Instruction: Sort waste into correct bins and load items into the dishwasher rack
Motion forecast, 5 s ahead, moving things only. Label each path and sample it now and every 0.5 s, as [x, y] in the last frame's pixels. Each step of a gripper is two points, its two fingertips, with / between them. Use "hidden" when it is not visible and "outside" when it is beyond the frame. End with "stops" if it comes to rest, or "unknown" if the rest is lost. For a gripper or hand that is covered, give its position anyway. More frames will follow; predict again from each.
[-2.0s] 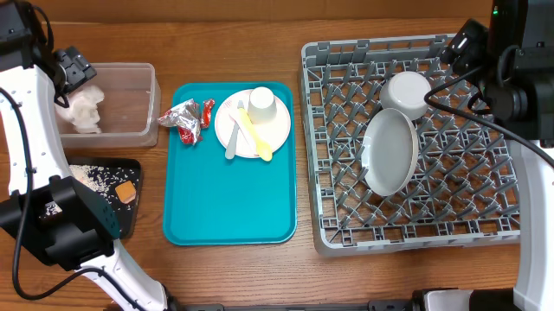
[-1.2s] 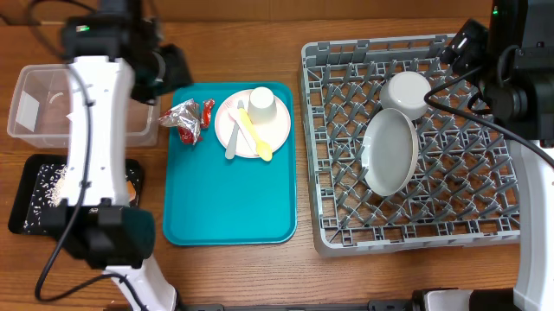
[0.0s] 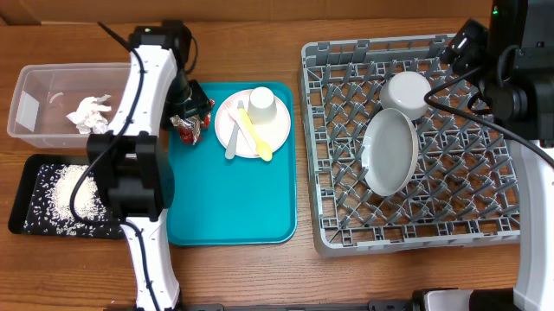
silver and red foil wrapper: [183, 120] [184, 122] [185, 123] [188, 124] [166, 106] [107, 79] [58, 101] [45, 103] [40, 105] stops
robot's left gripper: [178, 130]/[203, 119] [183, 134]/[207, 122] [184, 138]/[205, 126] [193, 133]/[193, 133] [183, 100]/[183, 100] [98, 77]/[98, 77] [44, 107]/[80, 77] [94, 101]/[125, 78] [174, 82]/[207, 74] [181, 104]/[210, 100] [185, 113]/[214, 110]

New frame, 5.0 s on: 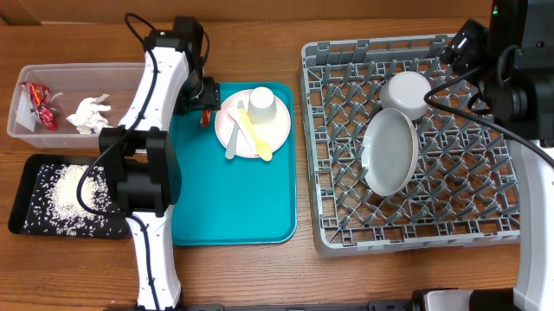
silver and red foil wrapper: [40, 105] [40, 105] [40, 105] [40, 105] [40, 105] [40, 105] [48, 105] [55, 105] [61, 105] stops
small red candy wrapper: [207, 113] [207, 113] [207, 113] [206, 114] [194, 98] [137, 68] [131, 109] [130, 117] stops
robot's left gripper: [185, 113]/[214, 110] [188, 116]/[215, 113] [190, 111]/[214, 109] [198, 117]/[211, 116] [192, 98]/[193, 98] [137, 61]/[137, 60] [112, 94]/[132, 83] [98, 88]/[138, 63] [96, 136]/[140, 106] [78, 189]/[121, 150] [59, 193]/[87, 149]

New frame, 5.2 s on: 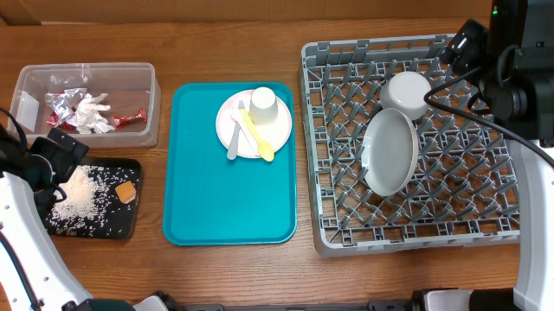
robot's right gripper: [470, 55]/[522, 90] [471, 58]/[527, 90] [444, 35]/[491, 71] [308, 44]/[354, 55] [247, 92]/[290, 86] [248, 101]/[288, 95] [246, 105]/[286, 99] [249, 106]/[283, 102] [253, 106]/[278, 103] [256, 102]/[282, 98] [277, 57]/[305, 56]

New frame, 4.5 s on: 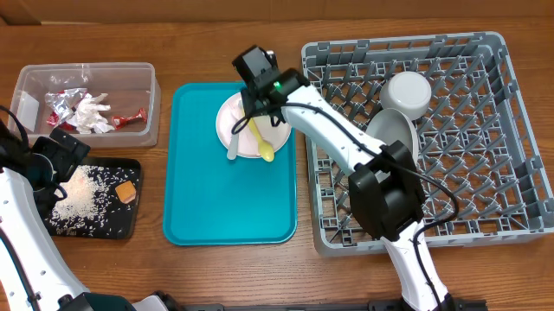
white cup: hidden hidden hidden [456, 63] [461, 82] [466, 100] [469, 110] stops
robot's right gripper: [256, 99]/[281, 96] [283, 53]/[312, 53] [430, 32]/[461, 44] [465, 56]/[494, 70] [470, 84]/[496, 99] [474, 89]/[501, 107] [467, 82]/[507, 109] [375, 48]/[423, 63] [263, 97]/[294, 93] [249, 138]/[275, 130] [257, 141]/[274, 135]

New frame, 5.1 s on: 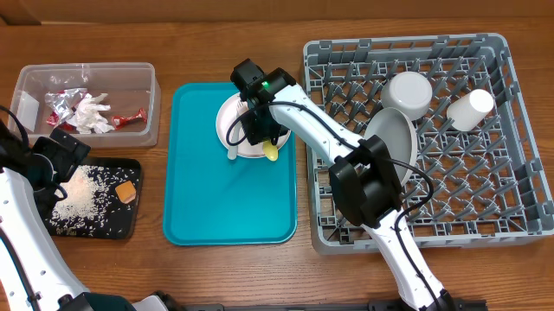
yellow plastic spoon: [264, 135] [264, 134] [267, 129] [276, 112] [285, 94] [320, 79] [322, 95] [317, 95] hidden [317, 92] [317, 92]
robot's right gripper: [258, 140]/[274, 136] [263, 140]/[273, 137] [270, 137]/[273, 136] [271, 136]/[274, 136] [275, 113]/[278, 113] [333, 85]/[336, 85] [310, 84]/[350, 84] [277, 94]/[315, 90] [255, 119]/[288, 110] [257, 137]/[283, 128] [255, 140]/[275, 132]

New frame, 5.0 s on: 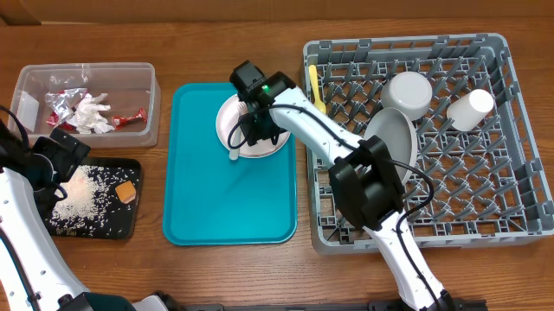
pale pink plastic fork: [256, 124] hidden hidden [293, 85] hidden hidden hidden hidden hidden hidden hidden
grey plastic knife: [238, 131] [238, 131] [241, 134] [241, 134] [241, 134] [241, 134] [241, 134] [241, 134] [241, 134] [247, 130] [258, 117]
robot's right gripper: [255, 140]/[275, 132] [263, 137]/[268, 135] [264, 132]/[269, 130] [307, 98]/[313, 97] [333, 92]/[338, 92] [320, 94]/[343, 93] [252, 109]/[295, 108] [223, 135]/[262, 138] [237, 142]/[266, 147] [249, 141]/[256, 143] [263, 124]/[267, 125]

